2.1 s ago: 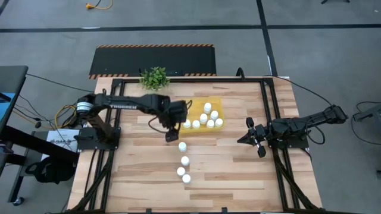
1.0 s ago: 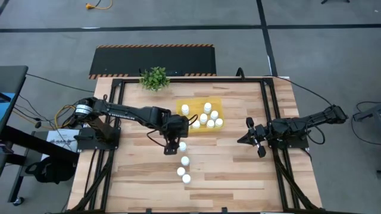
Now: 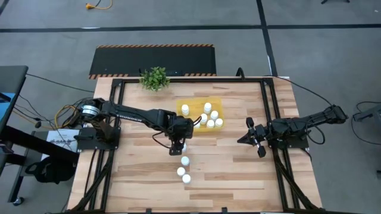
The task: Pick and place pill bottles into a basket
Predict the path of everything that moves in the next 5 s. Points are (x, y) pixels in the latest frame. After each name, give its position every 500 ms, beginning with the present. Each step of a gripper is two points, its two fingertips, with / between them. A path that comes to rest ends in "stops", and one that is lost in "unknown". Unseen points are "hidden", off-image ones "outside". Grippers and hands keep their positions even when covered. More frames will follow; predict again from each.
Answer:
white pill bottle: (183, 147) (183, 147) (183, 147) (183, 147) (183, 147) (183, 147) (183, 147) (183, 146) (185, 142) (189, 133) (193, 120)
robot's left gripper: (184, 136)/(184, 146) (185, 138)/(184, 148) (184, 141)/(183, 150) (184, 141)/(182, 151) (183, 143)/(183, 150) (183, 143)/(183, 149) (183, 144)/(182, 150) (184, 143)/(183, 150) (187, 137)/(186, 144) (192, 128)/(191, 135) (195, 114)/(194, 120)

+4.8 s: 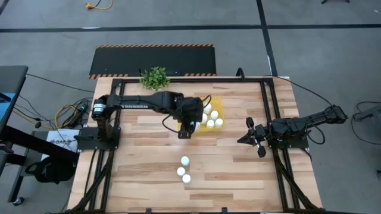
white pill bottle: (193, 124) (194, 114) (195, 106) (194, 108) (191, 112) (190, 114) (190, 115) stops
robot's left gripper: (194, 119)/(194, 126) (195, 105)/(195, 112) (193, 100)/(193, 107) (192, 103)/(192, 109) (190, 108)/(191, 114) (189, 110)/(189, 116) (189, 111)/(189, 117) (189, 114)/(189, 119) stops

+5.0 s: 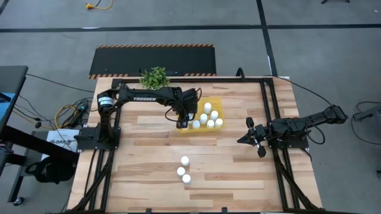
robot's left gripper: (189, 114)/(189, 120) (189, 114)/(189, 120) (189, 113)/(189, 121) (190, 113)/(190, 121) (194, 110)/(192, 118) (182, 113)/(180, 122) (173, 148)/(172, 158) (178, 159)/(180, 168) (188, 150)/(192, 158) (190, 151)/(194, 159) (190, 153)/(191, 162)

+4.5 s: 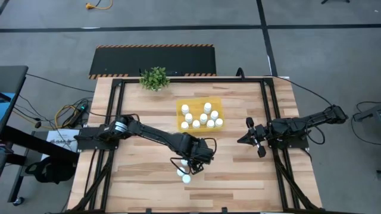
robot's left gripper: (190, 151)/(194, 159) (190, 153)/(191, 162) (191, 154)/(191, 163) (192, 156)/(192, 165) (190, 156)/(190, 165) (187, 156)/(188, 165) (186, 156)/(187, 164) (186, 157)/(187, 163) (187, 155)/(187, 162) (189, 145)/(188, 151) (195, 122)/(194, 129)

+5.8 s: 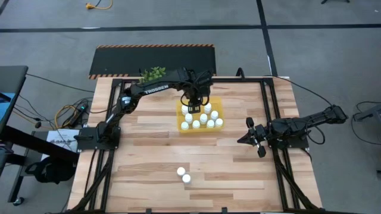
robot's left gripper: (197, 98)/(197, 104) (197, 104)/(197, 109) (198, 107)/(198, 113) (198, 109)/(198, 114) (197, 111)/(197, 116) (199, 111)/(199, 116) (199, 111)/(199, 116) (199, 112)/(199, 117) (198, 112)/(198, 118) (199, 110)/(199, 117) (197, 108)/(197, 115)

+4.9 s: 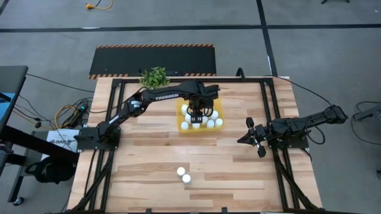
robot's left gripper: (198, 108)/(198, 115) (186, 112)/(186, 121) (158, 138)/(158, 147) (164, 159)/(161, 168) (179, 159)/(175, 168) (179, 161)/(175, 169) (180, 166)/(174, 174) (182, 167)/(176, 174) stops

